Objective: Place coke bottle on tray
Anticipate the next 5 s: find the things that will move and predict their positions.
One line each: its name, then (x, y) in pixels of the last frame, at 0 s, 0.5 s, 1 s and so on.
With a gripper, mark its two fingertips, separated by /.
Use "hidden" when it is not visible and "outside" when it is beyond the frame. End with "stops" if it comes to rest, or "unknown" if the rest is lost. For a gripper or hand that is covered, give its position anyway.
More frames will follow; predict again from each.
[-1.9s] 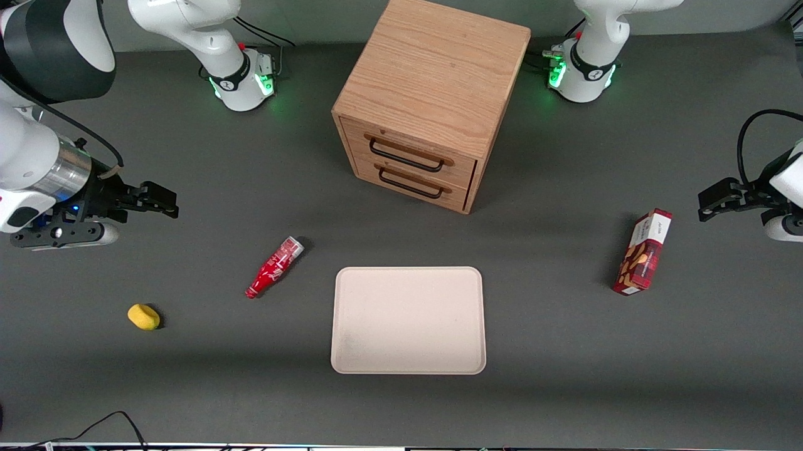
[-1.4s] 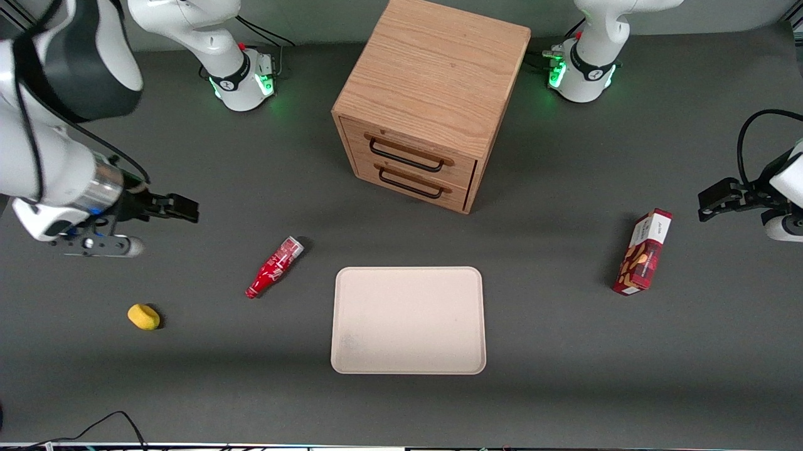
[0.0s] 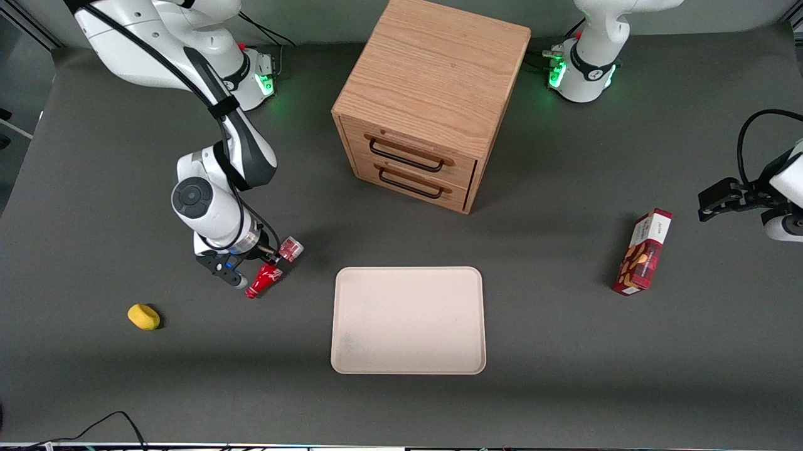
red coke bottle: (276, 267) (276, 267) (276, 267) (277, 268) (277, 268) (270, 272) (255, 277) (237, 280) (242, 286) (301, 295) (340, 305)
gripper: (260, 252)/(286, 269) (266, 255)/(290, 274) (269, 256)/(292, 274) (271, 259)/(289, 272) (273, 261)/(287, 271) (269, 263)/(283, 274) (241, 266)/(257, 279) (221, 266)/(239, 279) (226, 278)/(245, 292) (291, 288)/(311, 300) (341, 292)/(360, 301)

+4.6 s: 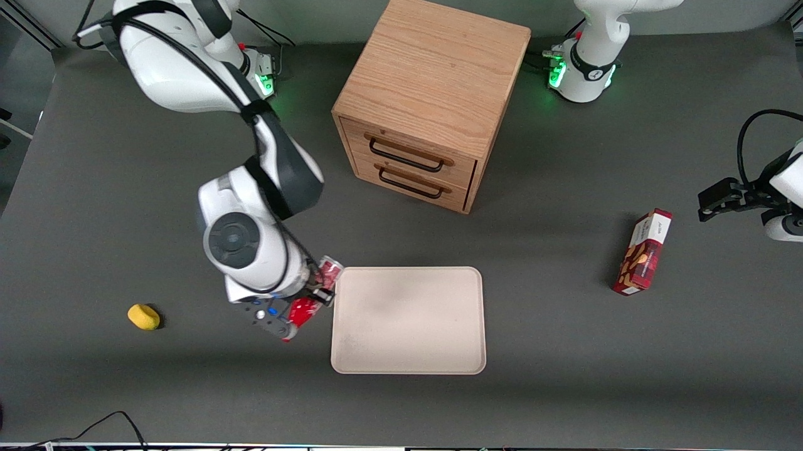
red coke bottle: (314, 297) (348, 307) (353, 316) (350, 317) (347, 314) (347, 312) (351, 312) (354, 312) stops
gripper: (308, 286)/(327, 298) (343, 296)/(361, 305) (345, 309)/(364, 315) (341, 309)/(361, 310) (335, 308)/(355, 307) (336, 307)/(356, 306) (329, 308)/(363, 305) (329, 308)/(363, 305) (329, 308)/(363, 305) (331, 302)/(366, 300) (305, 281)/(345, 280)

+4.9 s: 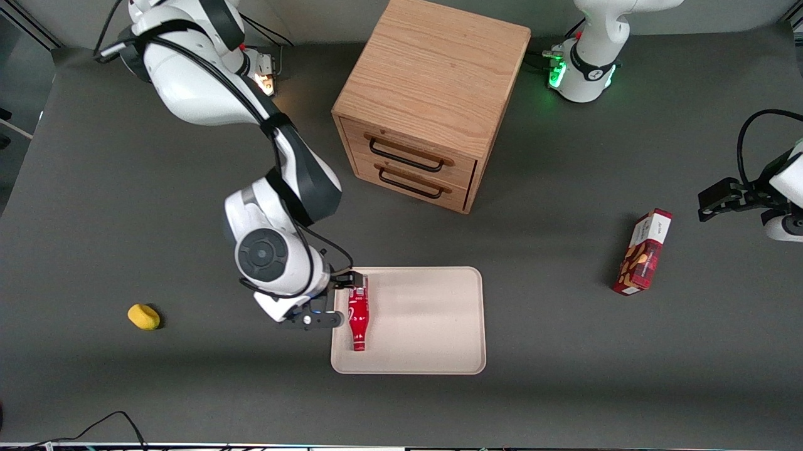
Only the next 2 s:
red coke bottle: (359, 312) (366, 311) (374, 310) (387, 310) (395, 309)
gripper: (314, 286)/(353, 285) (267, 250)/(309, 253) (210, 185)/(254, 188) (159, 150)/(201, 150) (155, 145)/(195, 146)

